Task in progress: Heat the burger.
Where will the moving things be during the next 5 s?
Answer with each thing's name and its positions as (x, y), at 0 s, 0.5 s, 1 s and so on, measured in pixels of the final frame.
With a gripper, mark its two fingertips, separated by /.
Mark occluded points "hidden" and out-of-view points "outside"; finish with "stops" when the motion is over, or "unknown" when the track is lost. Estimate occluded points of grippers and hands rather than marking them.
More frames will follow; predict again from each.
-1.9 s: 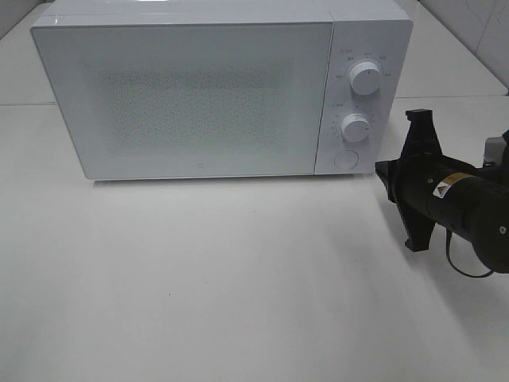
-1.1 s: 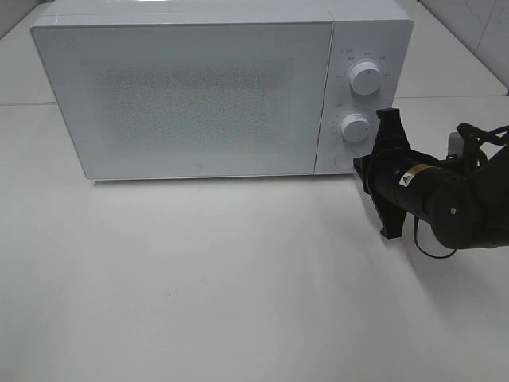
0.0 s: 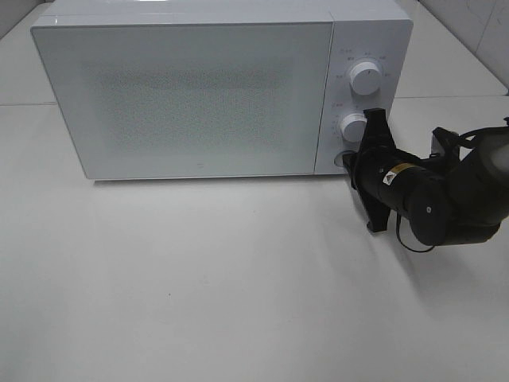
white microwave door: (191, 101) (191, 101) (190, 107) (157, 163) (129, 177) (122, 181) stops
right gripper: (343, 158)/(344, 162) (340, 157)/(340, 162) (337, 157)/(338, 162) (337, 157)/(338, 162) (337, 156)/(338, 162) (343, 152)/(344, 157) (352, 141)/(355, 160) (355, 133)/(363, 184) (369, 149)/(388, 183) (389, 165)/(415, 192) (412, 161)/(434, 188)

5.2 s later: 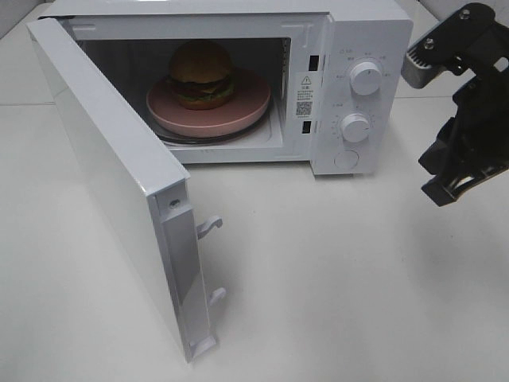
right gripper: (421, 160)/(442, 187) (444, 158)/(479, 184) (469, 154)/(505, 193) (447, 138)/(446, 185) (389, 138)/(385, 191) (337, 137)/(336, 191) (291, 130)/(294, 183) (253, 117)/(255, 167) (232, 110)/(234, 159) (220, 107)/(220, 154) (220, 110)/(220, 148)

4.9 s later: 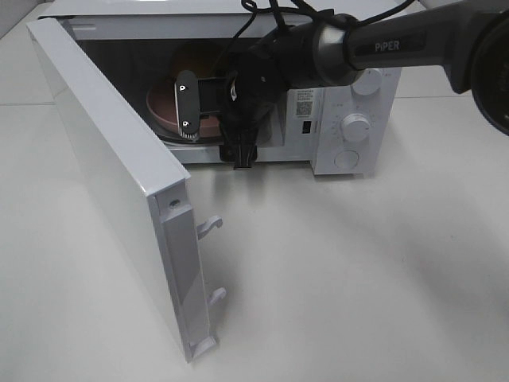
pink plate: (208, 103) (208, 103) (216, 106) (216, 108) (217, 116) (215, 122) (213, 127) (216, 130) (226, 132) (255, 143) (296, 163)
burger: (201, 76) (201, 76) (215, 76) (214, 80) (212, 88) (209, 91) (207, 94) (209, 96) (218, 97) (245, 104) (284, 120)
right gripper: (220, 107)/(220, 151) (220, 122)/(220, 138) (221, 124)/(221, 134) (220, 127)/(220, 137) (227, 135)/(227, 146) (233, 140)/(233, 150) (240, 144)/(239, 153) (254, 147)/(253, 156) (271, 152)/(269, 161) (299, 169)/(298, 179) (340, 201)/(342, 210)

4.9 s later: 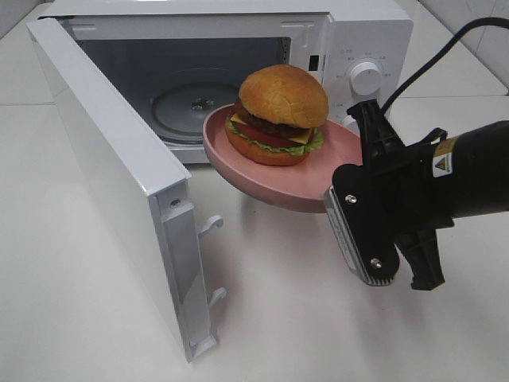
pink plate: (288, 158) (340, 170) (415, 172) (493, 190) (507, 158) hidden hidden hidden hidden hidden (507, 296)
burger: (278, 115) (324, 124) (399, 124) (483, 148) hidden hidden hidden hidden hidden hidden hidden
right gripper: (332, 193)/(331, 202) (385, 213)/(390, 224) (446, 212)/(450, 223) (496, 221)/(499, 232) outside outside outside outside outside (499, 306)/(506, 319) (472, 286)/(493, 316)

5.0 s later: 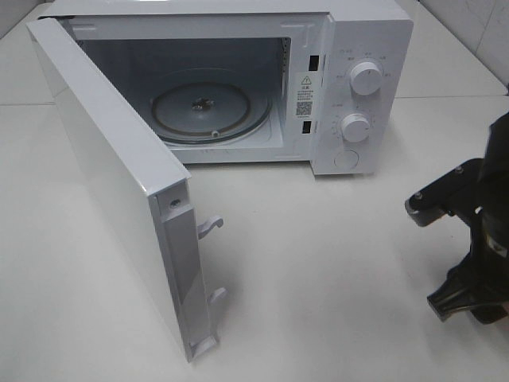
right gripper: (472, 286)/(493, 316) (425, 254)/(479, 284) (477, 274)/(500, 305) outside outside outside outside outside outside outside outside

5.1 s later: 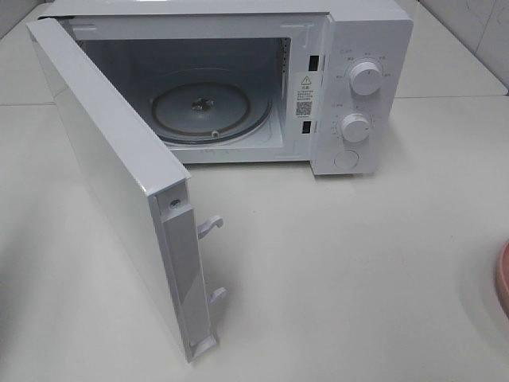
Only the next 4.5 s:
white microwave door: (122, 181) (122, 181) (122, 181) (122, 181) (139, 172) (158, 154) (172, 133) (185, 112) (191, 103) (191, 102)
left gripper: outside outside outside (25, 99)/(23, 141) (61, 103)/(58, 142) (108, 102)/(108, 139) (153, 93)/(159, 126) (198, 85)/(211, 113) (239, 82)/(256, 109) (279, 82)/(296, 112)

